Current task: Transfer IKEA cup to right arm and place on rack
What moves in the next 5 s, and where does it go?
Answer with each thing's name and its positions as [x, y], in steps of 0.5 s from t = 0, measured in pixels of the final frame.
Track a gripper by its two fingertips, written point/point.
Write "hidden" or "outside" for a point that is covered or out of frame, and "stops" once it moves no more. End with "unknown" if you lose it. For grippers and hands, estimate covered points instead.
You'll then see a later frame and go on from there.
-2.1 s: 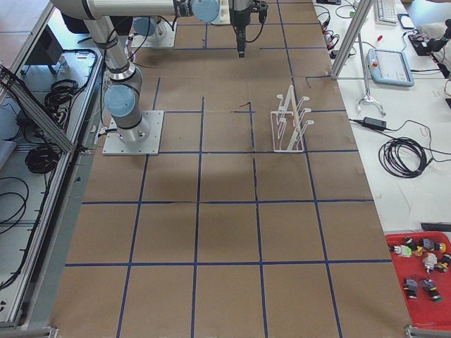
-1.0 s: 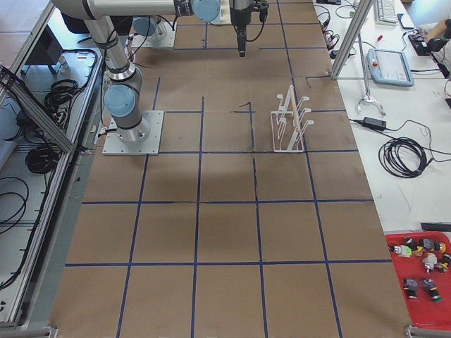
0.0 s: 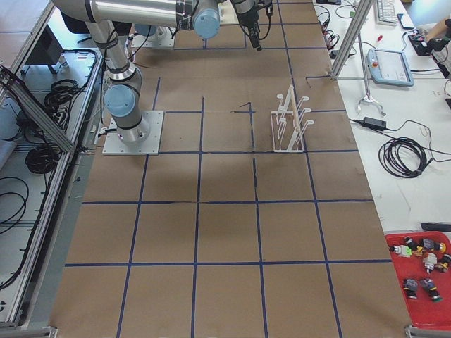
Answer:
robot's left gripper: outside outside outside outside/[246, 1] [239, 11]/[239, 18] [238, 14]/[238, 21] [238, 16]/[238, 18] [239, 10]/[239, 10] outside outside outside
robot's right gripper: [258, 34]/[260, 50] [264, 25]/[262, 44] [265, 12]/[259, 34] [261, 15]/[252, 36] [257, 20]/[249, 40] [257, 22]/[249, 41] [257, 22]/[249, 42] [257, 23]/[249, 42] [257, 22]/[249, 42] [257, 21]/[248, 39] [257, 18]/[248, 37]

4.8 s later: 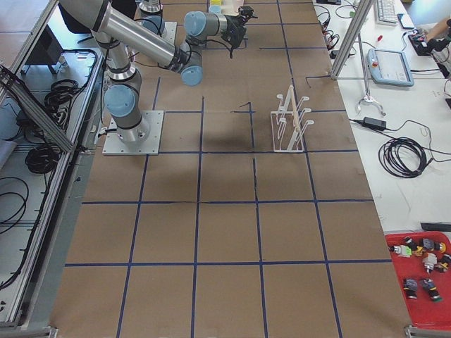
white cup: hidden [267, 1] [263, 5] [256, 13] [248, 21] stops
robot's left gripper: outside outside [253, 3]/[253, 3] [242, 14]/[242, 14] [237, 20]/[237, 20] [238, 19]/[238, 19] [239, 18]/[239, 18] [239, 18]/[239, 18] [239, 18]/[239, 18] stops
robot's right gripper: [257, 19]/[248, 37] [256, 19]/[247, 37] [256, 18]/[245, 35] [257, 15]/[247, 32] [256, 14]/[245, 31] [255, 15]/[244, 31] [254, 17]/[243, 33] [254, 14]/[243, 31] [254, 13]/[244, 30] stops

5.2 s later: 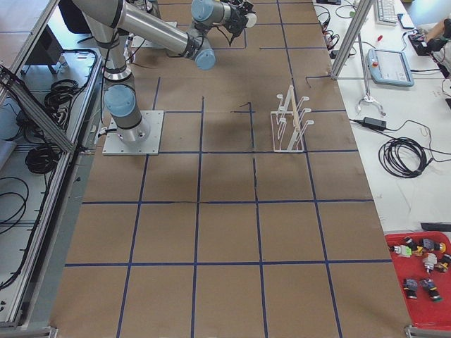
white cup: [250, 20] [254, 19] [270, 28] [285, 43] [300, 62] [314, 81] [310, 90] [306, 98] [303, 106] stops
robot's left gripper: [244, 15]/[236, 13] [246, 7]/[237, 5] outside outside outside outside outside outside outside outside [219, 5]/[219, 12]
robot's right gripper: [255, 14]/[247, 27] [265, 18]/[258, 31] [283, 27]/[278, 43] [300, 49]/[299, 64] [313, 60]/[316, 72] [318, 76]/[321, 88] [316, 83]/[318, 95] [312, 86]/[315, 98] [310, 83]/[314, 99] [312, 74]/[316, 90] [309, 44]/[313, 61]

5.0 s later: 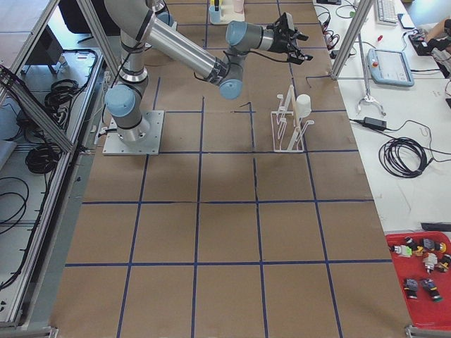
light blue cup: [215, 13] hidden hidden hidden hidden hidden hidden [280, 1] [277, 4] [270, 9] [267, 13]
robot's left gripper: [219, 6]/[219, 13] [217, 10]/[217, 18] [216, 13]/[216, 18] [218, 14]/[218, 15] outside outside outside outside [269, 0]/[269, 0] [262, 8]/[261, 8] [258, 10]/[258, 10]
robot's right gripper: [308, 41]/[312, 59] [289, 21]/[291, 42] [279, 10]/[278, 34] [274, 5]/[269, 28] [274, 3]/[267, 24] [274, 4]/[267, 25] [275, 5]/[267, 26] [275, 5]/[268, 26] [274, 7]/[266, 27] [270, 12]/[260, 29] [270, 9]/[258, 26]

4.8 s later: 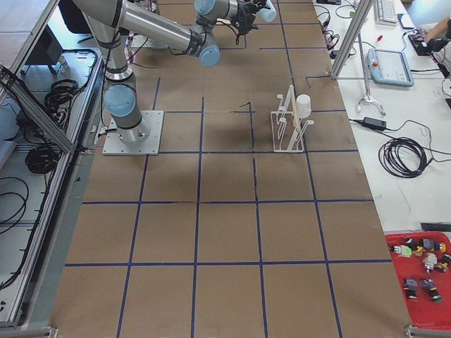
light blue cup: [267, 12] [266, 13] [266, 15] [266, 15] [267, 16] [268, 17] [269, 18] [273, 20] [288, 33] [301, 51] [314, 70]
robot's left gripper: [259, 10]/[259, 10] [258, 10]/[258, 10] [258, 11]/[258, 11] [258, 11]/[258, 11] [258, 11]/[258, 11] [258, 10]/[258, 10] [261, 8]/[255, 9] [266, 2]/[253, 3] outside outside outside
robot's right gripper: [270, 10]/[259, 28] [269, 9]/[257, 26] [273, 9]/[260, 25] [274, 10]/[261, 25] [274, 9]/[262, 24] [273, 10]/[264, 22] [273, 10]/[264, 22] [276, 13]/[267, 24] [292, 23]/[284, 37] [304, 41]/[299, 57] [317, 63]/[315, 78]

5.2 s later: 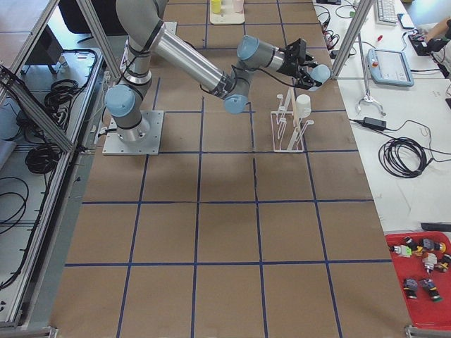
light blue cup: [319, 77] [318, 90] [318, 103] [316, 115] [311, 123] [307, 129] stops
robot's right gripper: [323, 72]/[322, 86] [329, 91]/[331, 103] [327, 101]/[328, 113] [321, 107]/[322, 119] [318, 110]/[319, 123] [319, 105]/[320, 121] [324, 91]/[326, 107] [313, 67]/[316, 84] [293, 54]/[296, 70] [269, 48]/[270, 63] [253, 40]/[254, 54]

